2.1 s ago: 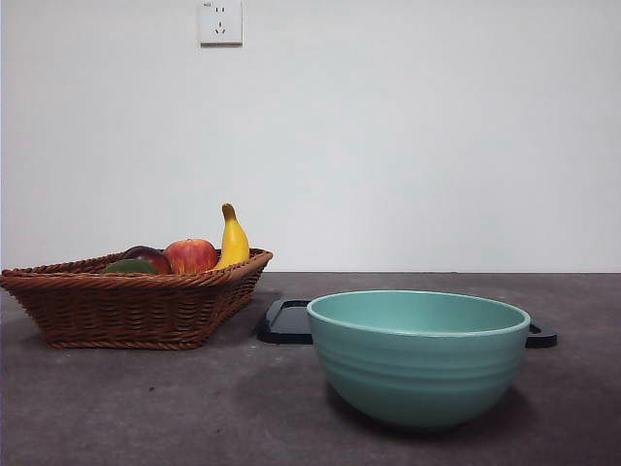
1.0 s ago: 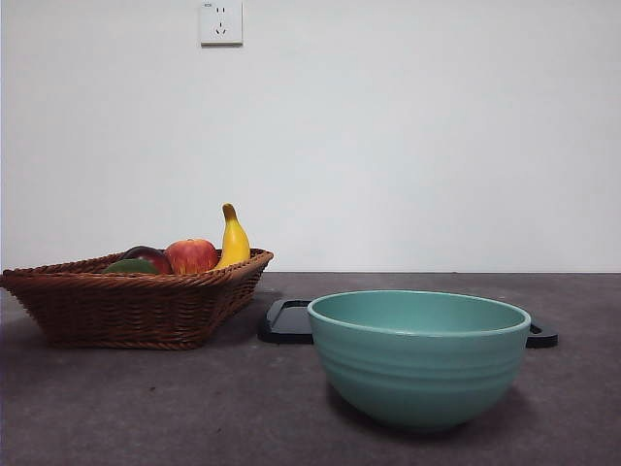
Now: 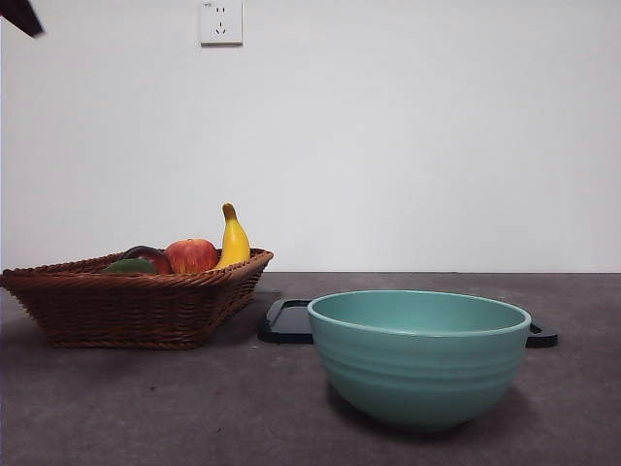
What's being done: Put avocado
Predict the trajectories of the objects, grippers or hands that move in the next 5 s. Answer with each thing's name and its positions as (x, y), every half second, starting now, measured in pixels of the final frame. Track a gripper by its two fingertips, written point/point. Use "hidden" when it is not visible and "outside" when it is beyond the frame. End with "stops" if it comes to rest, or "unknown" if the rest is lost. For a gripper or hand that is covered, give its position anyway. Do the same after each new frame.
green avocado: (130, 286) (130, 286) (130, 286) (130, 286) (130, 285) (177, 142) (325, 152) (401, 307) (410, 342) (418, 347) (424, 349)
left gripper: (0, 63)/(40, 35) (70, 180)/(140, 166) (92, 263)/(158, 260) (106, 281)/(165, 281) (110, 284)/(158, 285) (153, 141)/(209, 142) (295, 155)/(367, 145) (375, 303)/(446, 307) (387, 329)/(462, 334) (400, 292)/(487, 290) (276, 131)/(349, 115)

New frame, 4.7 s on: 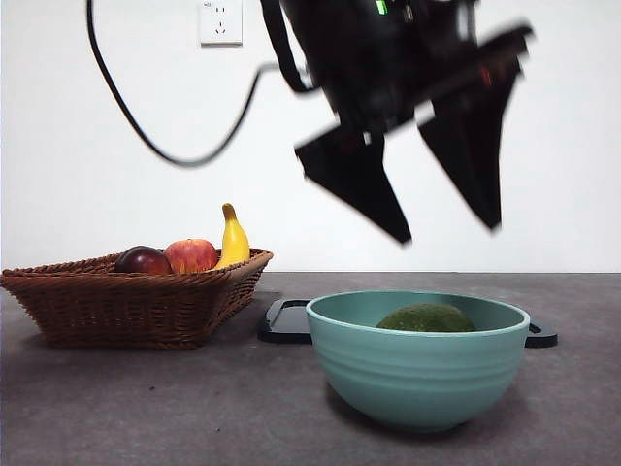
green avocado: (424, 349) (424, 349) (424, 349) (424, 349) (424, 349) (424, 349) (415, 345) (398, 276) (398, 258) (403, 286) (402, 288)
teal bowl: (418, 358) (418, 358) (418, 358) (418, 358) (418, 358) (418, 358) (406, 354) (387, 283) (389, 263) (396, 289) (396, 292)
left gripper: (407, 242)/(495, 229) (193, 60)/(256, 42) (79, 102)/(127, 22) (67, 113)/(111, 15) (70, 107)/(114, 9) (73, 106)/(116, 8) (74, 106)/(116, 8) stops
right gripper: outside outside outside (463, 217)/(515, 243) (440, 265)/(486, 278) (430, 307)/(456, 310) (437, 310)/(451, 311) (429, 251)/(439, 252) (430, 243)/(437, 243) (434, 246)/(449, 248) (443, 170)/(468, 177)

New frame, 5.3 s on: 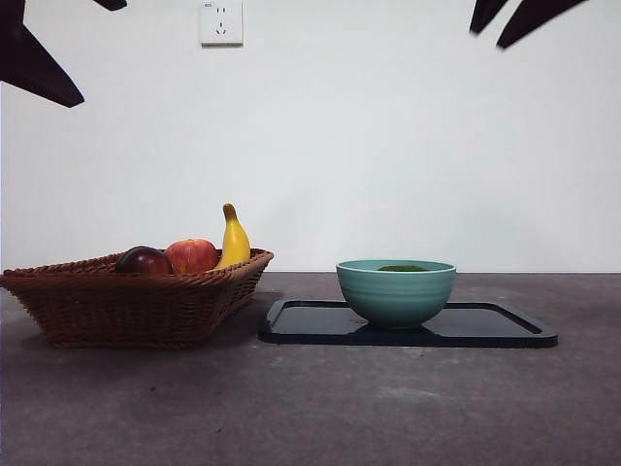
left gripper: (79, 103)/(122, 7) (79, 103)/(122, 7) (86, 87)/(111, 27) (94, 68)/(104, 51) outside outside outside outside outside outside outside
right gripper: (474, 33)/(501, 48) (531, 46)/(559, 77) (519, 43)/(541, 68) (523, 50)/(534, 61) (523, 51)/(532, 59) (523, 50)/(532, 58) (523, 50)/(532, 58) (523, 50)/(532, 58) (524, 49)/(532, 57) outside outside

